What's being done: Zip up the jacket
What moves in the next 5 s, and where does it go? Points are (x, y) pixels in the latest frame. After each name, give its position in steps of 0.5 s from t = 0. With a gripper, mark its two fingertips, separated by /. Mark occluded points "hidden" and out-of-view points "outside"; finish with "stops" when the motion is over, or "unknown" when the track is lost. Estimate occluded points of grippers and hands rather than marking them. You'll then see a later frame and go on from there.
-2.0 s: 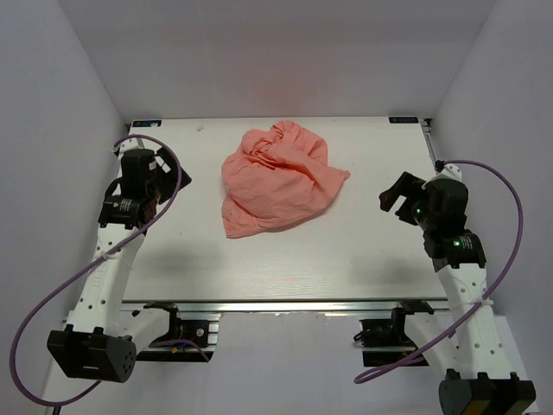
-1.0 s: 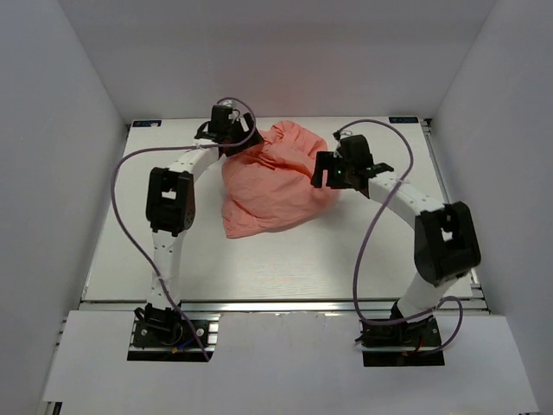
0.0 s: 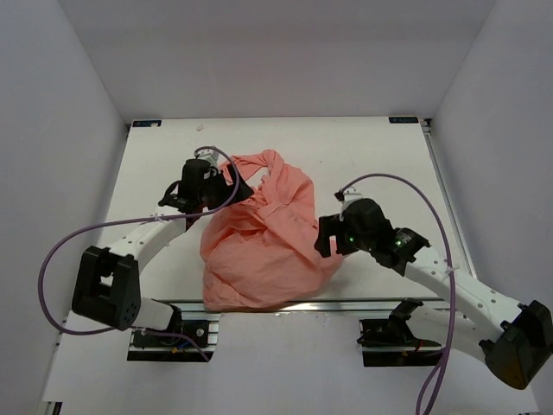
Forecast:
salmon pink hooded jacket: (265, 239) (265, 239) (265, 239) (281, 223) (321, 185) (325, 165) (317, 225) (314, 241) (315, 242) (317, 230) (321, 152)
robot's left gripper: (229, 198)/(251, 191) (213, 183)/(237, 173) (226, 185)/(243, 179) (247, 156)/(247, 156) (225, 93)/(225, 93) (217, 138)/(235, 138) (246, 241)/(264, 240) (244, 262)/(267, 261) (239, 282)/(262, 278) (267, 248)/(267, 248) (230, 72)/(230, 72)
robot's right gripper: (315, 246)/(338, 240) (293, 186)/(319, 184) (284, 190)/(305, 188) (298, 165)/(298, 165) (329, 81)/(329, 81) (326, 24)/(326, 24) (346, 162)/(346, 162) (354, 180)/(354, 180) (358, 187)/(358, 187) (363, 187)/(363, 187) (428, 98)/(428, 98)

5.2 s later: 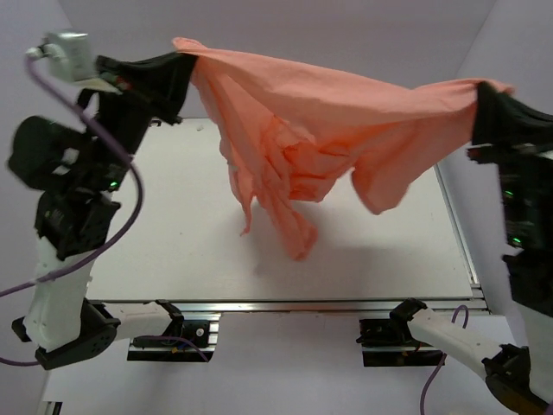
salmon pink hooded jacket: (321, 128) (333, 145) (293, 196) (271, 216) (269, 216) (269, 216) (268, 209) (270, 202) (304, 196) (364, 190) (317, 219)
robot's left gripper: (192, 47)/(192, 47) (160, 12)/(160, 12) (206, 106)/(225, 101) (202, 133)/(227, 126) (180, 226)/(204, 210) (168, 246)/(192, 227) (166, 254)/(191, 236) (186, 234)/(186, 234) (197, 162)/(197, 162) (193, 167)/(193, 167) (214, 178)/(214, 178)
robot's right gripper: (481, 79)/(481, 79) (518, 37)/(518, 37) (370, 106)/(370, 106) (345, 154)/(371, 150) (308, 274)/(332, 261) (340, 289)/(340, 289) (327, 228)/(327, 228) (329, 201)/(329, 201) (420, 79)/(420, 79) outside (328, 48)/(328, 48)

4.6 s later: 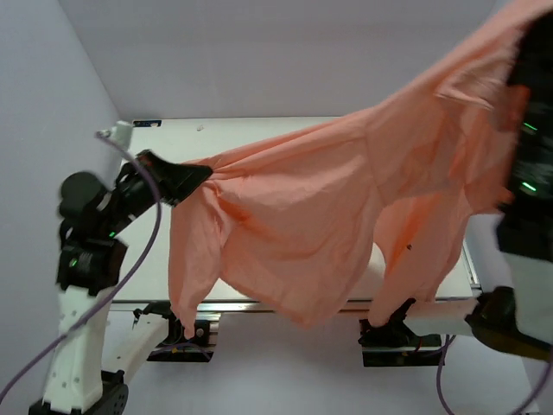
salmon pink hooded jacket: (353, 195) (303, 228) (292, 234) (292, 233) (293, 231) (295, 222) (288, 220) stops
robot's left gripper: (210, 165)/(210, 165) (205, 182)/(220, 169) (211, 175)/(233, 162) (258, 199)/(281, 195) (264, 197)/(285, 194) (277, 171)/(297, 167) (254, 172)/(275, 164) (217, 190)/(241, 180) (220, 229)/(243, 219) (221, 225)/(244, 215) (219, 220)/(241, 210)
robot's right gripper: outside (307, 85)/(311, 84) (322, 135)/(348, 132) (370, 223)/(396, 228) (378, 238)/(382, 239) (368, 199)/(368, 199) (289, 218)/(289, 218) (287, 221)/(310, 219) (327, 259)/(351, 260) (333, 262)/(333, 262) (280, 284)/(280, 284)

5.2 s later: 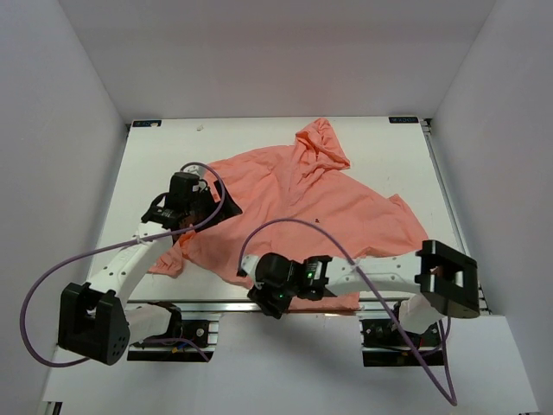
salmon pink hooded jacket: (287, 225) (287, 226) (287, 226) (297, 190) (297, 185) stops
robot's left gripper: (218, 221)/(240, 211) (220, 221)/(243, 211) (228, 232)/(251, 223) (255, 204)/(274, 193) (256, 209)/(278, 200) (238, 222)/(261, 214) (235, 224)/(259, 216) (235, 224)/(258, 216) (234, 223)/(258, 215) (234, 223)/(258, 215) (243, 219)/(266, 214)
robot's right gripper: (264, 312)/(270, 299) (293, 261)/(316, 251) (341, 249)/(367, 254) (346, 180)/(365, 187) (353, 186)/(378, 190) (326, 257)/(345, 249) (326, 263)/(337, 258) (312, 265)/(323, 261) (315, 269)/(328, 264) (316, 265)/(316, 265) (308, 252)/(308, 252)

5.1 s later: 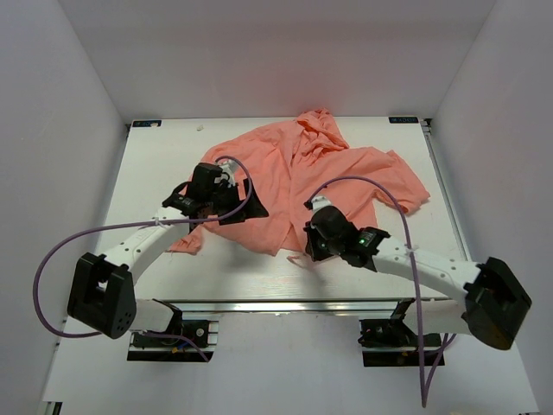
robot's left gripper: (245, 219)/(267, 214) (269, 214)/(288, 214) (293, 222)/(301, 223) (305, 221)/(305, 221) (306, 221)/(306, 221) (307, 222)/(307, 222) (307, 222)/(307, 222) (305, 222)/(305, 222) (303, 220)/(303, 220) (295, 221)/(302, 222) (301, 228)/(306, 230)
robot's right gripper: (306, 250)/(306, 250) (303, 234)/(303, 234) (301, 231)/(301, 231) (302, 231)/(302, 231) (302, 231)/(307, 230) (301, 234)/(307, 233) (305, 233)/(305, 233) (306, 235)/(306, 235) (304, 237)/(304, 237) (310, 241)/(310, 241) (309, 243)/(309, 243)

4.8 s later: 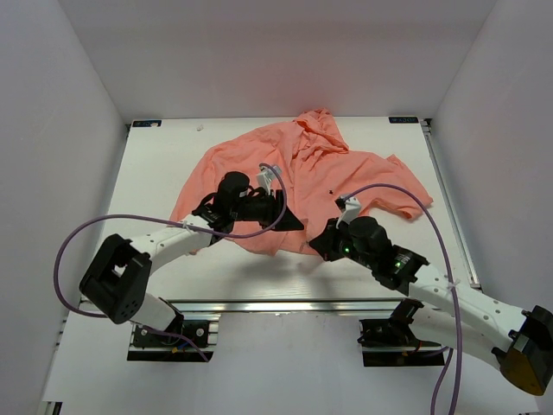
robot's left gripper: (297, 225)/(304, 226) (306, 231)/(309, 232) (305, 233)/(310, 234) (314, 231)/(314, 231) (314, 230)/(314, 230) (315, 229)/(315, 229) (315, 229)/(315, 229) (314, 229)/(314, 229) (290, 233)/(308, 235) (263, 239)/(284, 244) (259, 246)/(274, 250)
robot's right gripper: (310, 242)/(310, 242) (308, 243)/(308, 243) (308, 240)/(308, 240) (307, 238)/(307, 238) (307, 237)/(310, 236) (308, 236)/(312, 235) (310, 235)/(312, 234) (310, 235)/(310, 235) (317, 240)/(317, 240) (320, 245)/(320, 245) (322, 244)/(322, 244)

